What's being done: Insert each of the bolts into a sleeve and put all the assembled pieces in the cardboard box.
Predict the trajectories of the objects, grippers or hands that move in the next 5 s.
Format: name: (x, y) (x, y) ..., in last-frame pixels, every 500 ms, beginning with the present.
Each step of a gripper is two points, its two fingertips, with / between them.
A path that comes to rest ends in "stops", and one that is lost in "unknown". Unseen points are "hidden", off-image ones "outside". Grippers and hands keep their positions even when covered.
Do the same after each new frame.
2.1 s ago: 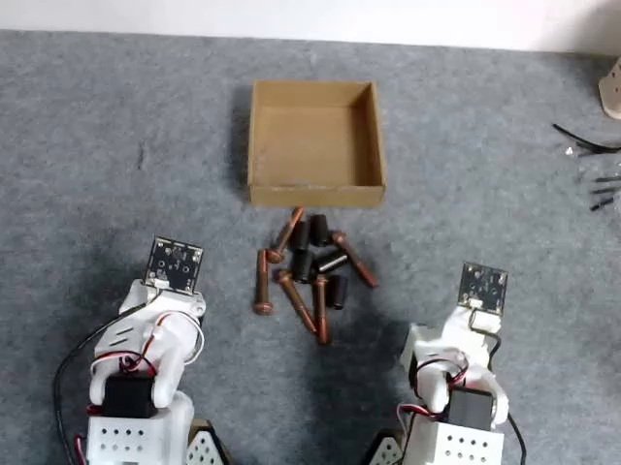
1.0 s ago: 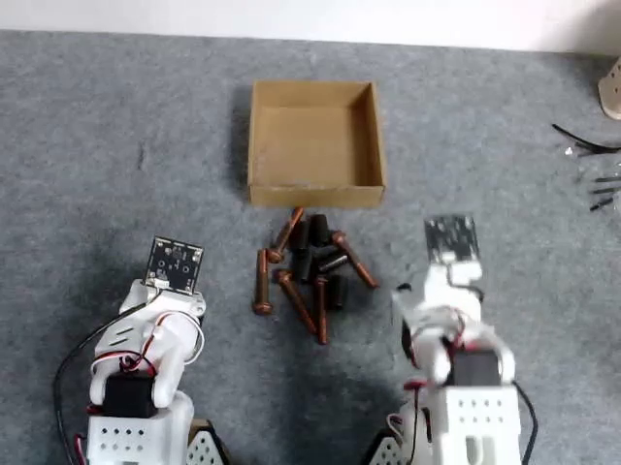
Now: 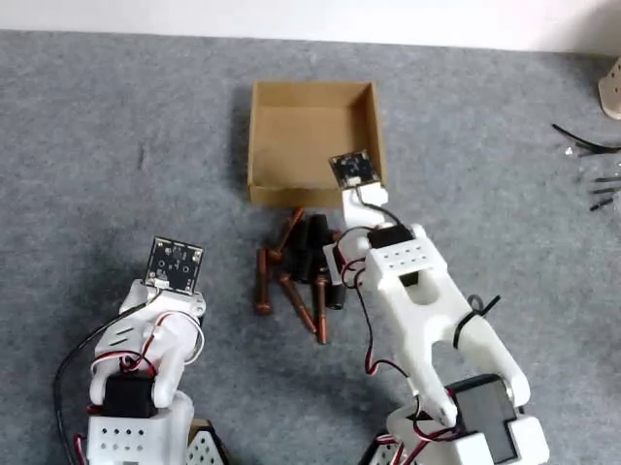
black sleeve: (337, 292) (337, 292) (337, 292) (337, 292) (337, 292) (337, 292) (340, 292) (342, 292) hidden (378, 265) (392, 253)
right gripper: (340, 274)/(376, 264) (317, 281)/(353, 272) (325, 285)/(359, 277) (327, 289)/(361, 282) (324, 294)/(353, 288) (327, 294)/(350, 291) (330, 294)/(352, 290) (333, 294)/(353, 290) (347, 291)/(368, 286) (363, 276)/(385, 272) (381, 255)/(403, 254)

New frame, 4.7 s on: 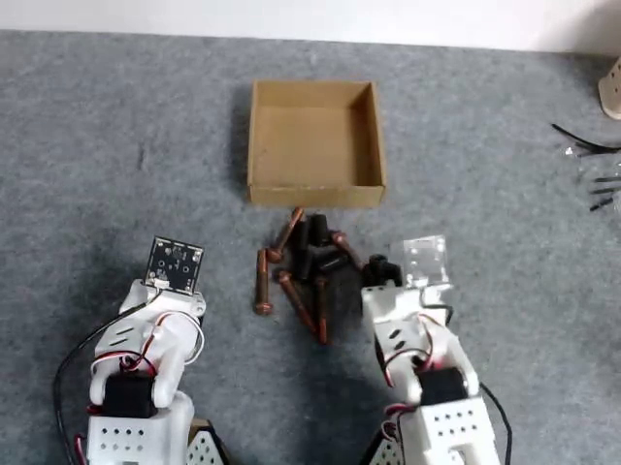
copper bolt: (262, 283) (262, 283) (262, 283) (262, 283) (262, 283) hidden (252, 282) (226, 279) (200, 277) (192, 271) (188, 264)
black sleeve: (378, 265) (402, 245) stops
left gripper: (177, 269)/(184, 271) (177, 269)/(184, 271) (201, 256)/(220, 260) (223, 248)/(252, 256) (240, 268)/(272, 279) (250, 284)/(286, 291) (239, 281)/(268, 287) (216, 276)/(233, 285) (193, 270)/(197, 283) (182, 264)/(186, 278) (175, 256)/(181, 273)
right gripper: (368, 267)/(390, 265) (390, 247)/(412, 246) stops

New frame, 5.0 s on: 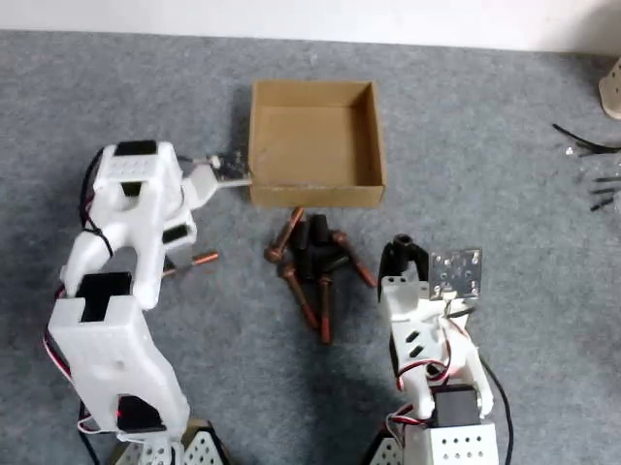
copper bolt: (187, 264) (187, 264) (187, 264) (187, 264) (187, 264) (187, 264) (205, 256) (217, 257) (203, 241) (206, 231) (212, 223)
black sleeve: (402, 245) (402, 245) (402, 245) (402, 245) (402, 245) (402, 245) (402, 245) (402, 245) (401, 245) (376, 250) (346, 255)
left gripper: (175, 256)/(180, 272) (163, 227)/(190, 226) (167, 255)/(186, 243) (170, 274)/(183, 255) (172, 269)/(184, 254) (174, 263)/(185, 253) (194, 251)/(204, 244) (204, 247)/(215, 241) (195, 234)/(210, 234) (200, 226)/(215, 223) (207, 218)/(222, 213)
right gripper: (390, 247)/(412, 246) (390, 247)/(412, 246) (390, 247)/(412, 246) (390, 247)/(412, 246) (390, 247)/(412, 246) (390, 247)/(412, 246) (390, 247)/(412, 246) (390, 247)/(412, 246) (389, 247)/(412, 246) (364, 252)/(386, 249) (336, 258)/(357, 251)

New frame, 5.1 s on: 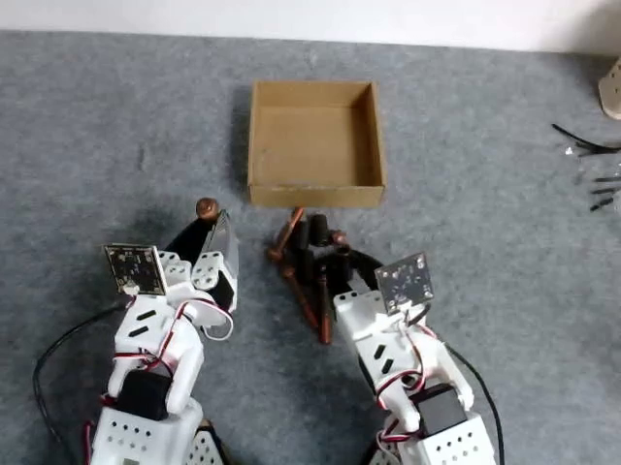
copper bolt: (213, 222) (213, 226) (214, 231) (214, 235) (213, 235) (213, 234) (211, 218) (214, 192) (243, 210) (266, 231) (277, 243)
black sleeve: (343, 256) (348, 256) (353, 257) (358, 258) (366, 258) (371, 258) (327, 256) (313, 260) (309, 263) (307, 267) (307, 272)
left gripper: (208, 217)/(223, 211) (209, 222)/(224, 217) (210, 227)/(224, 223) (211, 232)/(225, 229) (209, 232)/(224, 228) (209, 232)/(223, 228) (205, 214)/(220, 208) (203, 192)/(218, 182) (230, 207)/(245, 199) (254, 226)/(270, 219) (266, 239)/(281, 233)
right gripper: (332, 259)/(353, 252) (337, 259)/(358, 253) (342, 259)/(364, 253) (347, 260)/(369, 254) (355, 260)/(377, 254) (360, 260)/(381, 255) (315, 261)/(337, 252) (301, 264)/(323, 255) (297, 268)/(318, 257) (295, 272)/(314, 260) (294, 275)/(315, 263)

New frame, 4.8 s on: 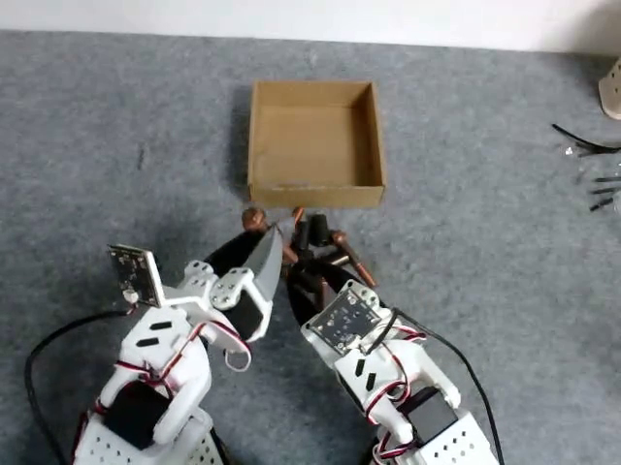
copper bolt: (272, 236) (285, 254) (298, 270) (311, 279) (321, 274) (341, 256) (343, 221) (355, 136) hidden hidden hidden
black sleeve: (307, 270) (307, 274) (308, 276) (310, 276) (318, 271) (339, 254) (342, 219) (354, 134) hidden hidden hidden
left gripper: (260, 232)/(276, 225) (274, 249)/(290, 245) (282, 263)/(309, 264) (255, 255)/(326, 264) (209, 231)/(259, 217) (201, 234)/(208, 237) (171, 235)/(179, 237) stops
right gripper: (294, 274)/(314, 263) (295, 277)/(317, 265) (296, 280)/(318, 266) (298, 280)/(320, 265) (306, 274)/(327, 259) (327, 255)/(349, 242) (330, 222)/(352, 213) (344, 136)/(366, 129) (351, 143)/(376, 139) (327, 184)/(353, 177) (303, 225)/(330, 215)

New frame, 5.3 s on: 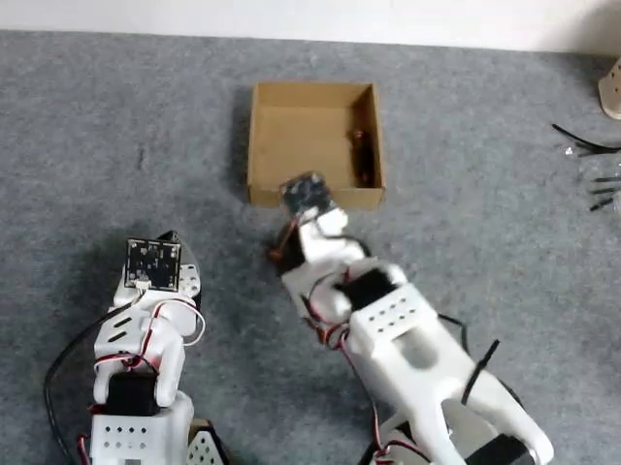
copper bolt: (299, 294) (299, 294) (298, 296) (295, 301) (290, 304) (289, 304) (289, 304) (289, 304) (289, 304) (288, 306) (283, 311)
copper bolt: (325, 309) (324, 309) (323, 317) (321, 335) (321, 340) stops
black sleeve: hidden hidden hidden (300, 279) (297, 281) (297, 282) hidden hidden hidden hidden (288, 290)
right gripper: (288, 250)/(316, 238) (298, 276)/(326, 259) (302, 266)/(328, 253) (306, 266)/(327, 256) (314, 260)/(338, 251) (319, 262)/(348, 251) (305, 264)/(338, 263) (289, 268)/(324, 277) (287, 273)/(316, 287) (289, 274)/(314, 289) (288, 279)/(306, 294)

